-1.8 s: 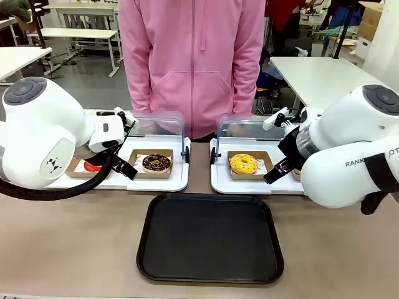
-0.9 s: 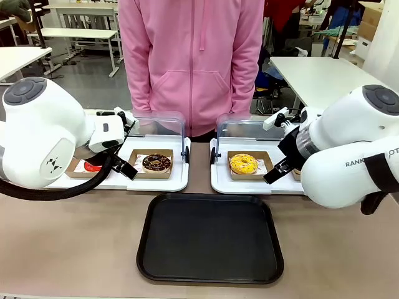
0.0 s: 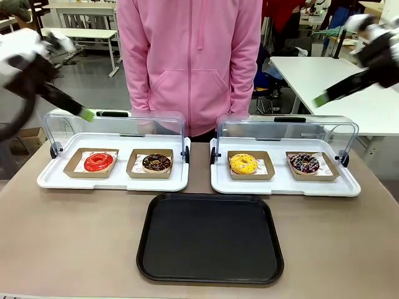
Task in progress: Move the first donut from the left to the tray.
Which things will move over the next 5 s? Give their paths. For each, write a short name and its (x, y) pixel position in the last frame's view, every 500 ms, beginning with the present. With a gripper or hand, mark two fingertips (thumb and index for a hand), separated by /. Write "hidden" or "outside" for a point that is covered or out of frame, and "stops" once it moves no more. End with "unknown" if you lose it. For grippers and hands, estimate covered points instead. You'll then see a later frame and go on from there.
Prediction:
robot's left gripper: (95, 121)/(80, 110) (28, 108)/(31, 94) (11, 118)/(17, 100) stops
robot's right gripper: (333, 99)/(312, 105) (392, 100)/(387, 106) (391, 95)/(396, 103) (393, 100)/(397, 107) stops

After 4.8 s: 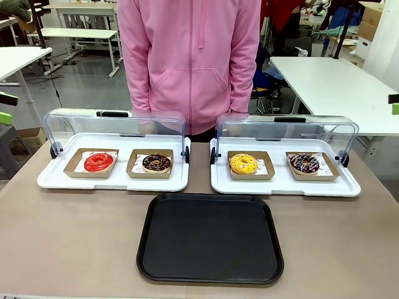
hand on the left: (153, 133)/(148, 139) (153, 133)/(148, 139) (153, 133)/(148, 139) (141, 125)/(136, 133) (109, 105)/(106, 118) (85, 91)/(83, 108) (89, 97)/(86, 112) stops
hand on the right: (228, 135)/(233, 141) (228, 135)/(233, 141) (228, 135)/(233, 141) (227, 135)/(232, 141) (224, 135)/(229, 141) (222, 134)/(227, 140) (219, 128)/(223, 136) (219, 128)/(223, 135) (223, 133)/(227, 139) (226, 134)/(231, 140) (229, 135)/(234, 141)
robot's left gripper: (10, 120)/(17, 102) (10, 120)/(17, 102) (10, 120)/(17, 102) (10, 120)/(17, 102) (10, 120)/(17, 102) (10, 120)/(17, 102) (10, 120)/(17, 102) (10, 120)/(17, 102) (11, 120)/(17, 102) (34, 139)/(44, 117) (55, 163)/(67, 139)

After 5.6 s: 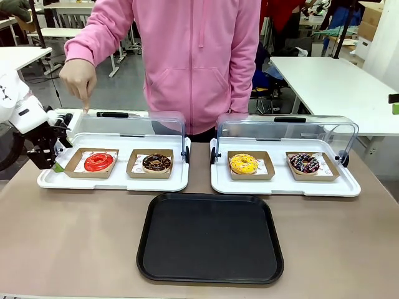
red donut in paper box: (92, 163) (92, 163) (92, 163) (92, 163) (92, 163) (92, 163) (96, 160) (94, 160) (96, 154) (102, 145) (121, 150)
hand on the left: (89, 97)/(86, 113) (89, 97)/(86, 113) (89, 97)/(86, 113) (90, 97)/(86, 113) (90, 97)/(86, 113) (90, 97)/(86, 113) (90, 97)/(86, 113) (89, 97)/(86, 113) (101, 95)/(97, 107) (129, 99)/(125, 104) (153, 133)/(148, 138)
robot's left gripper: (59, 170)/(70, 147) (63, 172)/(73, 151) (66, 174)/(76, 153) (68, 177)/(77, 157) (72, 179)/(80, 161) (72, 178)/(78, 165) (75, 173)/(76, 172) (75, 174)/(75, 174) (76, 170)/(76, 170) (81, 157)/(81, 157) (100, 169)/(100, 168)

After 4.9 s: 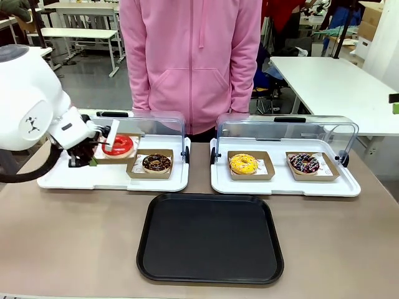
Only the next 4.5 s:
red donut in paper box: (115, 148) (143, 158) (140, 160) (178, 184) (208, 219) (213, 228) (211, 230) (209, 232) stops
robot's left gripper: (95, 164)/(95, 164) (121, 175)/(121, 175) (120, 177)/(120, 176) (160, 199)/(160, 199) (189, 245)/(189, 244) (195, 256)/(195, 255) (189, 264)/(190, 254) (189, 259)/(190, 237) (174, 235)/(177, 204) (169, 233)/(173, 203)

